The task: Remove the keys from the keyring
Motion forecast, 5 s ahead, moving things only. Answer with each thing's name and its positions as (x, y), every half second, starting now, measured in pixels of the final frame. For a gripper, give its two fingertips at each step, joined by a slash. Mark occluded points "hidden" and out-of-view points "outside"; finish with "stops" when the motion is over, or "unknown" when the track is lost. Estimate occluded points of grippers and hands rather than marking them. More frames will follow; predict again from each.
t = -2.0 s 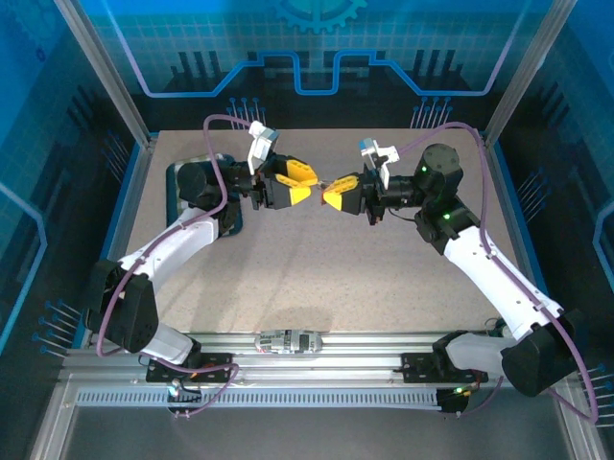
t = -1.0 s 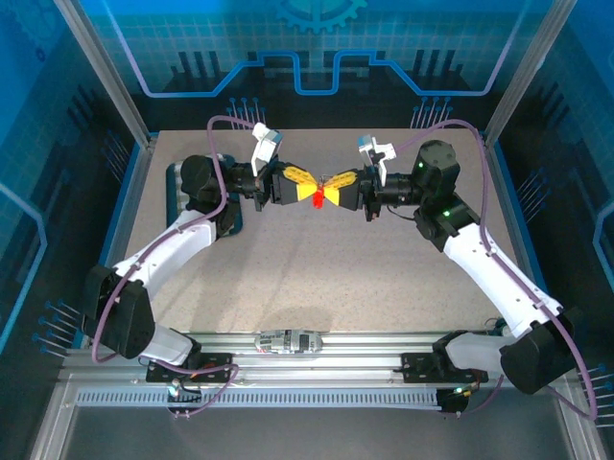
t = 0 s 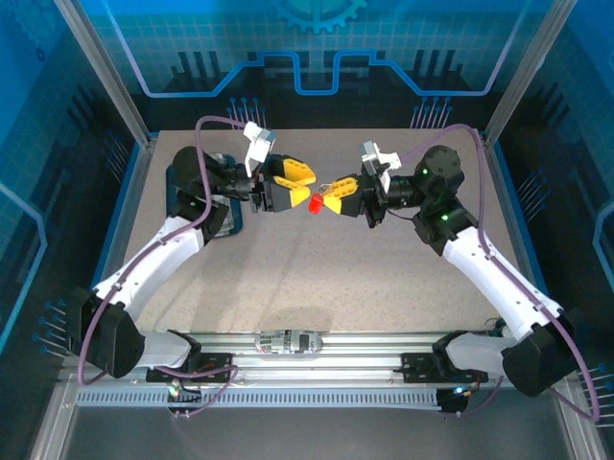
robot's left gripper: (315, 177)/(310, 190) (318, 181)/(311, 193) (322, 187)/(317, 193) (319, 181)/(315, 186) (319, 180)/(313, 187) (316, 183)/(316, 184) (316, 181)/(316, 182) (314, 183)/(313, 183) (314, 178)/(310, 186) (321, 183)/(317, 194) (322, 182)/(321, 185)

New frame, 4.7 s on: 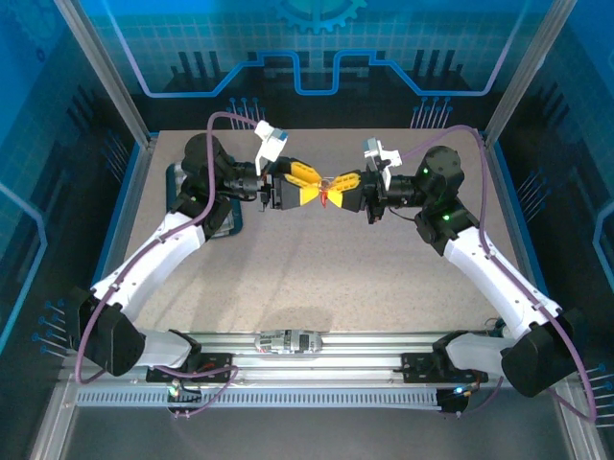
robot's left gripper: (322, 181)/(319, 190) (321, 182)/(321, 183) (322, 180)/(322, 180) (322, 177)/(320, 180) (306, 162)/(309, 171) (302, 164)/(308, 176) (312, 165)/(315, 176) (320, 174)/(321, 180) (319, 172)/(321, 181) stops

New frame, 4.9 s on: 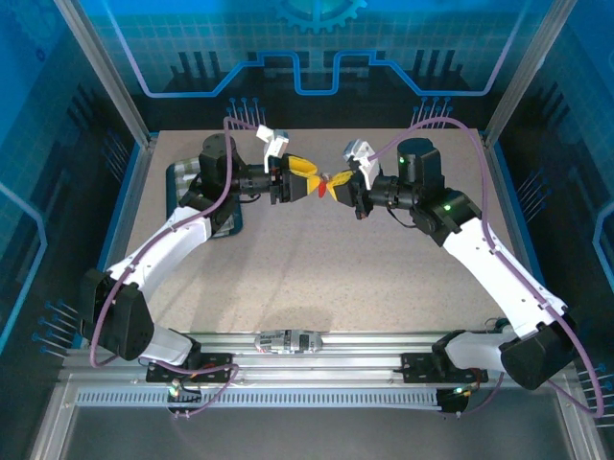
robot's left gripper: (316, 169)/(319, 180) (320, 175)/(322, 182) (320, 175)/(320, 176) (319, 171)/(319, 171) (316, 171)/(316, 175) (307, 165)/(309, 173) (312, 169)/(314, 179) (319, 170)/(320, 179) (322, 173)/(322, 178) (323, 171)/(323, 171) (324, 170)/(324, 170)

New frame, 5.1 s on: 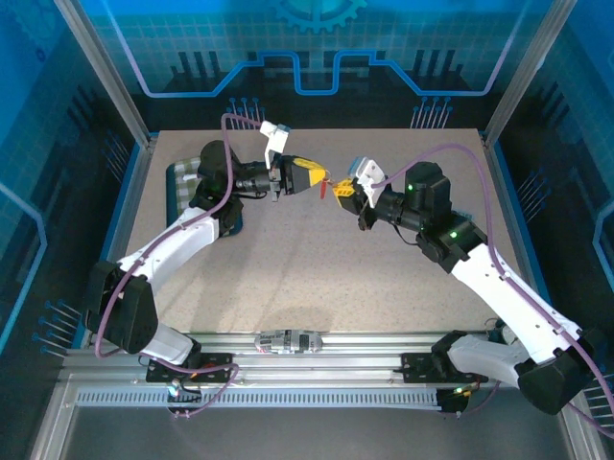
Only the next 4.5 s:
keyring with red tag: (323, 186) (320, 182) (315, 187) (304, 205) (289, 224) (288, 227) (286, 231) stops
silver key: (335, 185) (329, 191) (333, 196) (348, 204) (351, 220) (358, 226) (364, 231) stops
robot's left gripper: (324, 171)/(324, 171) (324, 168)/(324, 168) (318, 170)/(318, 170) (300, 197)/(300, 198) (286, 223)/(286, 223) (276, 219)/(286, 219) (266, 216)/(277, 215) (239, 208)/(271, 206) (191, 221)/(225, 217) (196, 222)/(229, 221)
robot's right gripper: (335, 190)/(335, 189) (325, 199)/(325, 198) (332, 200)/(332, 200) (350, 208)/(350, 208) (351, 226)/(352, 226) (355, 228)/(355, 228) (364, 235)/(369, 235) (372, 213)/(403, 214) (401, 224)/(435, 221) (401, 218)/(434, 215)

